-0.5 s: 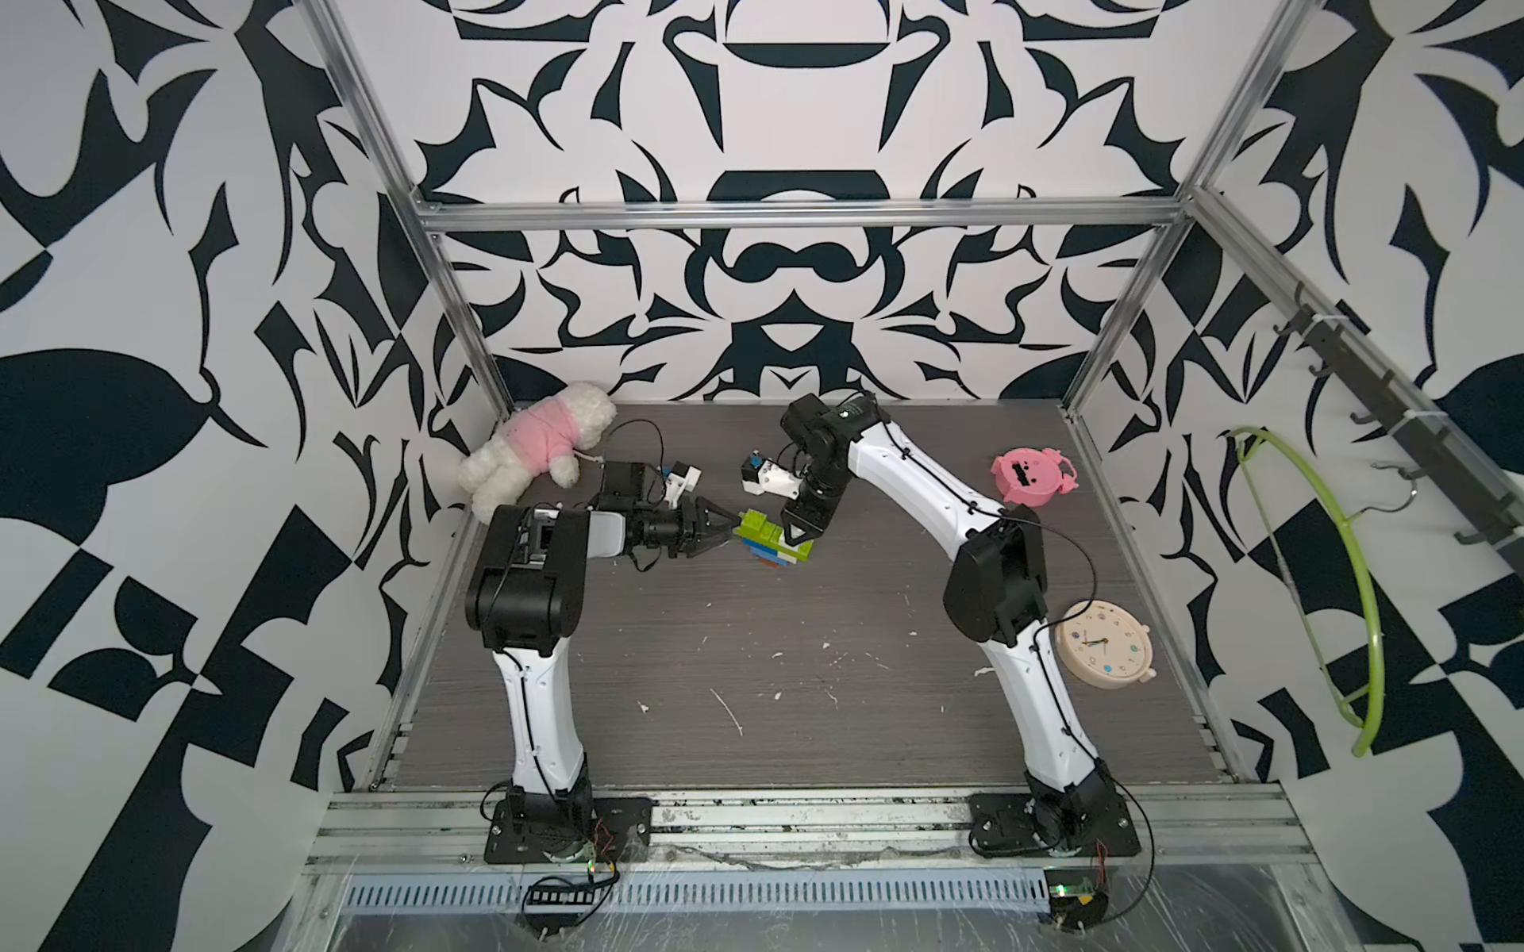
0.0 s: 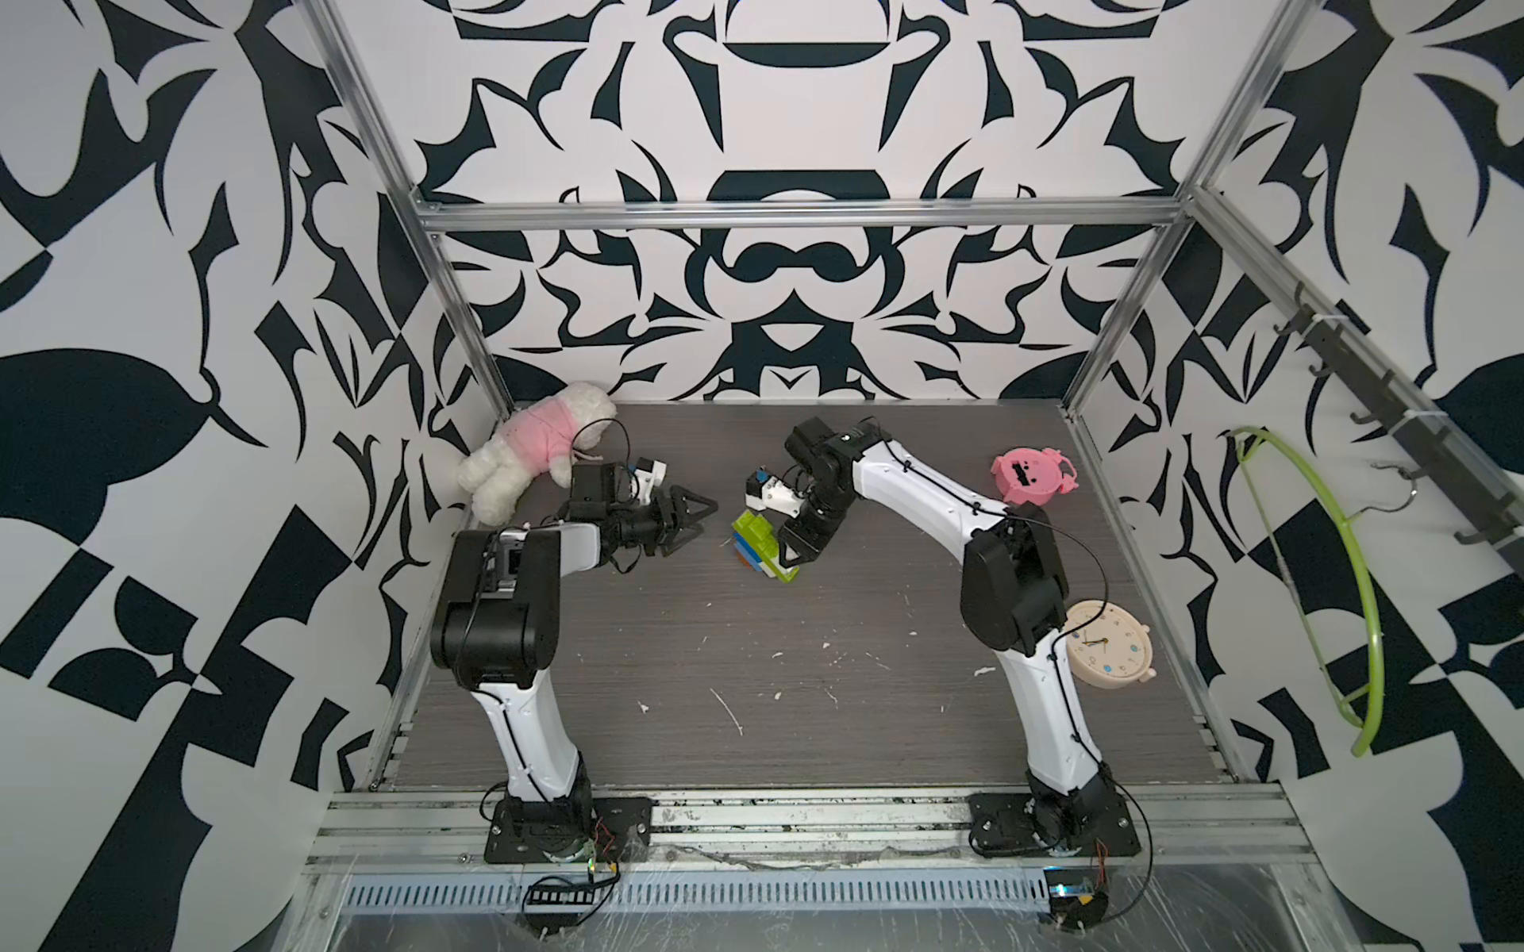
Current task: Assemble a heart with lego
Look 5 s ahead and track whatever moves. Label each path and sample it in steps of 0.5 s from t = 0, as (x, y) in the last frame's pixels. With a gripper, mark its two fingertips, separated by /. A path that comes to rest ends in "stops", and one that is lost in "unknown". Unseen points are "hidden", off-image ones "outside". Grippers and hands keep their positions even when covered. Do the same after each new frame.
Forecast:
green, blue and white lego assembly: (764, 545) (764, 551) (764, 558) (737, 562) (726, 563) (711, 569) (707, 570) (706, 562) (704, 547) stops
robot's left gripper: (704, 528)/(718, 507) (700, 542)/(708, 527) (741, 562)/(744, 559) (747, 544)/(749, 540) (751, 535)/(753, 530) (713, 529)/(718, 521) (666, 503)/(675, 491) (638, 543)/(650, 528) (611, 553)/(630, 532) (513, 568)/(564, 531) (527, 573)/(584, 551)
robot's right gripper: (778, 562)/(788, 550) (781, 555)/(792, 546) (783, 548)/(793, 546) (759, 563)/(769, 559) (739, 552)/(750, 548) (706, 543)/(717, 540) (722, 562)/(732, 558) (692, 632)/(703, 625) (694, 583)/(706, 576) (880, 525)/(918, 516) (966, 533)/(1013, 533)

